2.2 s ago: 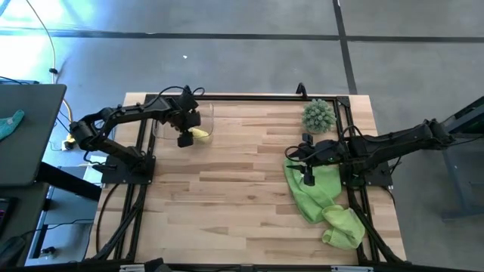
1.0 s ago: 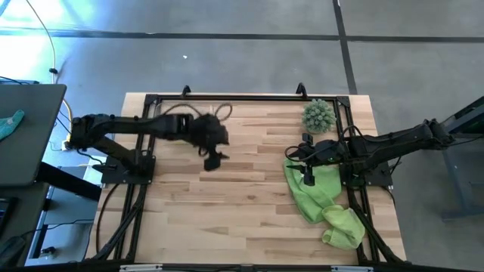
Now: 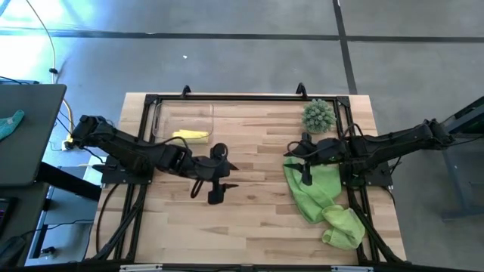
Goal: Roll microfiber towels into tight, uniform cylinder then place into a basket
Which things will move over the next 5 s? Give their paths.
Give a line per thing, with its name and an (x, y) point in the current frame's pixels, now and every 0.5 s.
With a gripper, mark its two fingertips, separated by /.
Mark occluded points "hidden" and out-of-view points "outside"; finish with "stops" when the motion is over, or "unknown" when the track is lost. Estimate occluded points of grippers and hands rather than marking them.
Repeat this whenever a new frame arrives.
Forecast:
green microfiber towel: (313, 189) (313, 189) (313, 189) (313, 189) (308, 187) (299, 184) (273, 193) (250, 211) (249, 209) (253, 198) (256, 202)
robot's left gripper: (238, 170)/(238, 185) (238, 168)/(238, 183) (238, 169)/(238, 184) (237, 169)/(237, 184) (236, 169)/(236, 184) (237, 168)/(236, 183) (253, 164)/(250, 180) (263, 174)/(259, 190) (260, 197)/(250, 211) (262, 175)/(259, 190) (261, 173)/(257, 188)
robot's right gripper: (283, 164)/(283, 156) (288, 163)/(292, 159) (291, 162)/(296, 157) (291, 168)/(294, 164) (292, 166)/(292, 166) (277, 164)/(277, 164) (274, 176)/(274, 176) (266, 188)/(266, 188) (273, 177)/(273, 177) (271, 161)/(271, 161) (281, 200)/(281, 200)

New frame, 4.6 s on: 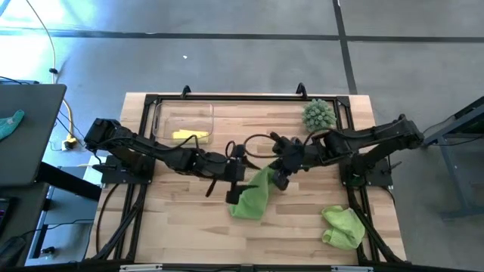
green microfiber towel: (253, 196) (256, 205) (257, 201) (256, 191) (253, 186) (252, 182) (252, 182) (252, 182) (252, 182) (254, 181) (256, 181)
robot's left gripper: (261, 170)/(259, 185) (261, 178)/(256, 193) (256, 178)/(253, 193) (245, 175)/(244, 190) (242, 180)/(240, 195) (237, 181)/(237, 195) (237, 181)/(236, 195) (237, 181)/(236, 195) (237, 181)/(236, 195) (237, 180)/(236, 195) (243, 175)/(242, 190)
robot's right gripper: (270, 166)/(270, 166) (283, 208)/(283, 208) (262, 164)/(262, 164) (268, 154)/(268, 154) (257, 156)/(257, 154) (269, 165)/(270, 157) (278, 173)/(282, 168) (278, 176)/(282, 172) (278, 177)/(281, 173) (282, 174)/(282, 173) (278, 165)/(278, 165)

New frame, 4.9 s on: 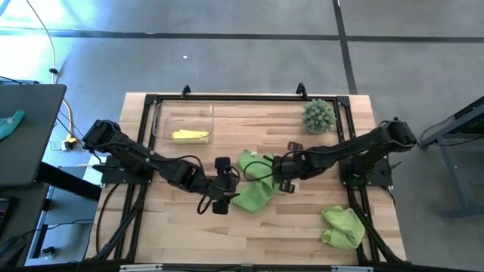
green microfiber towel: (256, 181) (257, 184) (257, 188) (257, 192) (256, 193) (256, 193) (256, 193) (256, 192) (255, 192) (249, 190) (239, 181)
robot's left gripper: (241, 178)/(240, 192) (253, 167)/(253, 182) (261, 160)/(263, 176) (265, 173)/(263, 190) (258, 190)/(252, 205) (256, 188)/(252, 202) (243, 191)/(239, 201) (231, 188)/(229, 195) (227, 185)/(227, 186) (213, 173)/(213, 173) (197, 162)/(197, 162)
robot's right gripper: (281, 167)/(281, 167) (272, 158)/(272, 158) (278, 172)/(278, 172) (269, 176)/(269, 176) (267, 166)/(267, 166) (263, 167)/(263, 167) (271, 164)/(271, 164) (276, 167)/(276, 167) (280, 170)/(280, 170) (284, 166)/(284, 166) (275, 177)/(275, 177)

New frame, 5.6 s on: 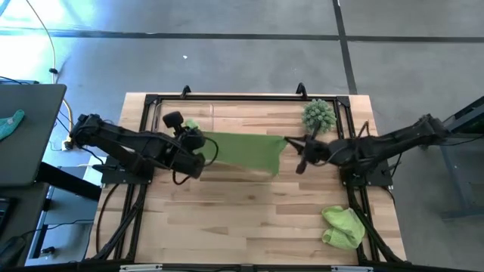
green microfiber towel: (238, 150) (240, 155) (244, 181) (246, 192) (246, 195) (243, 191) (241, 190) (241, 189) stops
robot's left gripper: (197, 127)/(197, 127) (204, 158)/(204, 158) (207, 206)/(207, 206) (203, 222)/(203, 222) (214, 187)/(214, 187) (212, 171)/(212, 171) (218, 172)/(218, 172) (213, 168)/(213, 168) (217, 165)/(217, 165) stops
robot's right gripper: (285, 137)/(285, 137) (282, 169)/(282, 169) (281, 206)/(281, 206) (280, 216)/(280, 216) (279, 201)/(279, 201) (278, 185)/(278, 185) (280, 182)/(280, 182) (281, 181)/(281, 181) (283, 178)/(283, 178) (285, 178)/(285, 178) (285, 177)/(285, 174)

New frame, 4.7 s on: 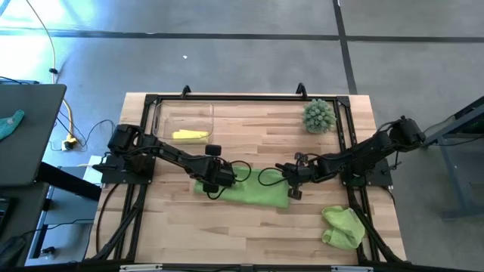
robot's left gripper: (217, 164)/(217, 164) (217, 164)/(217, 164) (215, 159)/(215, 164) (211, 170)/(212, 176) (204, 161)/(205, 167) (195, 158)/(197, 164) (205, 181)/(206, 187) (195, 195)/(196, 199) (199, 195)/(200, 200) (201, 189)/(203, 193) (200, 177)/(201, 181)
robot's right gripper: (285, 178)/(285, 178) (286, 178)/(287, 172) (280, 188)/(282, 181) (278, 189)/(279, 183) (276, 190)/(277, 184) (275, 190)/(276, 184) (275, 191)/(276, 184) (274, 190)/(276, 184) (274, 188)/(274, 181) (276, 177)/(276, 170) (278, 194)/(279, 188)

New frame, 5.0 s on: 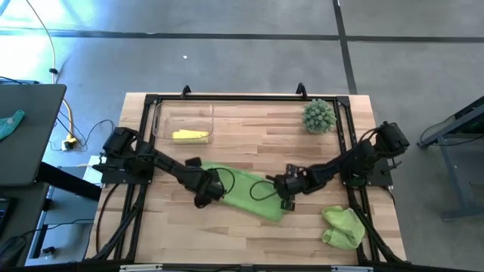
green microfiber towel: (242, 190) (247, 193) (246, 192) (243, 191) (240, 187) (239, 184) (239, 184) (239, 182) (238, 179) (238, 176) (237, 174)
robot's left gripper: (200, 177)/(201, 181) (216, 158)/(216, 162) (221, 172)/(221, 177) (223, 189)/(223, 193) (219, 173)/(219, 178) (225, 202)/(224, 207) (242, 218)/(238, 228) (244, 225)/(240, 233) (241, 223)/(240, 226) (246, 213)/(246, 213) (247, 201)/(247, 201)
robot's right gripper: (278, 194)/(279, 188) (271, 207)/(272, 200) (280, 204)/(279, 196) (275, 206)/(274, 199) (266, 213)/(265, 206) (262, 212)/(261, 204) (261, 208)/(261, 200) (263, 208)/(263, 201) (265, 214)/(264, 206) (267, 222)/(266, 214) (256, 211)/(256, 202)

